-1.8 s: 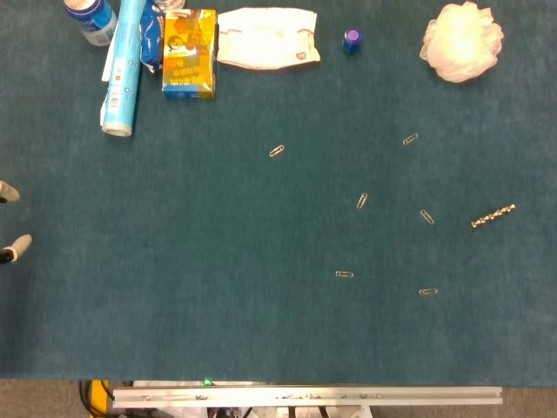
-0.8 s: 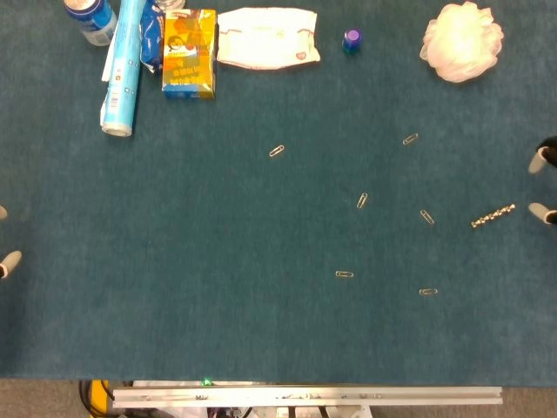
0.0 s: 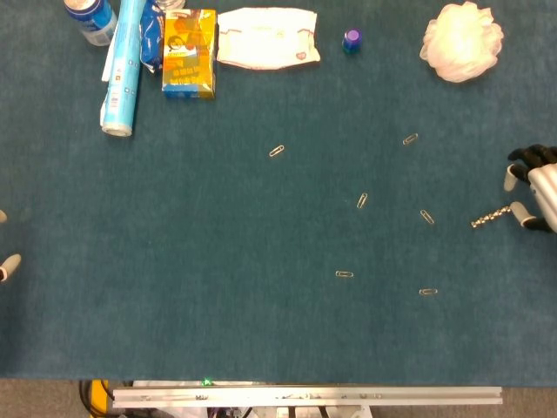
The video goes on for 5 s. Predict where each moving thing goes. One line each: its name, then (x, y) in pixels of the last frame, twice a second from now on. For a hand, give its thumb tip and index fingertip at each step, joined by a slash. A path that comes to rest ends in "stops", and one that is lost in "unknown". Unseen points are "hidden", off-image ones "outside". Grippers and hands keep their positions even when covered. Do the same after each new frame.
right robot hand: (513, 204)/(507, 189) (513, 209)/(508, 196) (512, 211)/(507, 198) (511, 213)/(506, 201) (510, 214)/(505, 202) (509, 215)/(504, 203) (509, 215)/(504, 203) (509, 215)/(505, 204) (507, 216)/(503, 205) (507, 216)/(506, 206) (510, 214)/(508, 205)

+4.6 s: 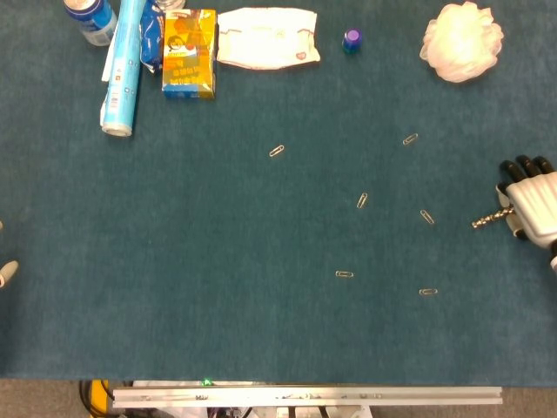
beaded metal magnetic rod: (494, 217) (495, 216) (493, 208) (487, 200) (464, 197) (444, 203) (441, 217) (445, 236) (439, 260) (433, 275) (436, 283)
metal paper clip: (427, 217) (427, 217) (427, 217) (427, 217) (427, 217) (427, 218) (430, 229) (434, 249) (431, 272) (426, 286) (430, 294)
left robot hand: (16, 263)/(0, 227) (16, 262)/(0, 226) (14, 262)/(0, 226) (12, 261)/(0, 225) (5, 261)/(0, 226) (1, 264)/(0, 229) outside outside outside outside outside
right robot hand: (507, 215)/(506, 206) (511, 214)/(509, 205) (506, 207)/(504, 198) (498, 200)/(496, 190) (474, 196)/(471, 187) (454, 202)/(450, 193) (452, 215)/(447, 207) (455, 235)/(450, 227) (449, 259)/(444, 251) (443, 273)/(438, 266) (446, 280)/(441, 273)

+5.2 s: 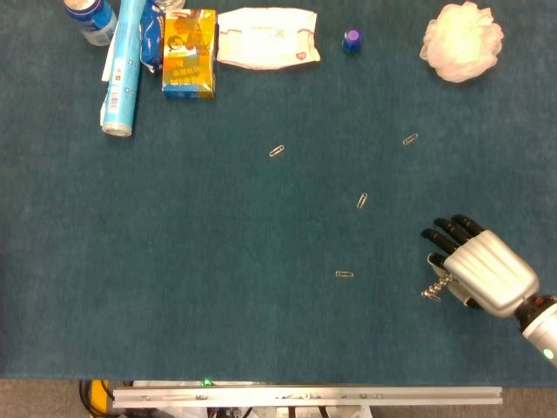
beaded metal magnetic rod: (438, 286) (439, 253) (440, 211) (444, 183) (439, 151) (423, 136) (422, 133) (427, 133) (473, 147) (500, 184) (491, 199)
metal paper clip: (432, 297) (429, 265) (430, 222) (433, 194) (430, 163) (414, 148) (414, 146) (419, 146) (460, 158) (489, 194) (480, 210)
metal paper clip: (432, 295) (431, 263) (432, 220) (435, 192) (432, 161) (416, 147) (416, 145) (420, 145) (463, 157) (491, 192) (481, 208)
metal paper clip: (410, 139) (410, 139) (410, 139) (410, 139) (410, 139) (410, 139) (412, 140) (416, 140) (458, 152) (486, 187) (477, 204)
right robot hand: (448, 282)/(443, 275) (450, 253)/(445, 245) (452, 210)/(447, 201) (454, 182)/(451, 173) (449, 150)/(446, 142) (431, 134)/(429, 126) (430, 131)/(427, 123) (437, 132)/(434, 124) (484, 147)/(481, 138) (513, 184)/(509, 174) (501, 198)/(499, 189)

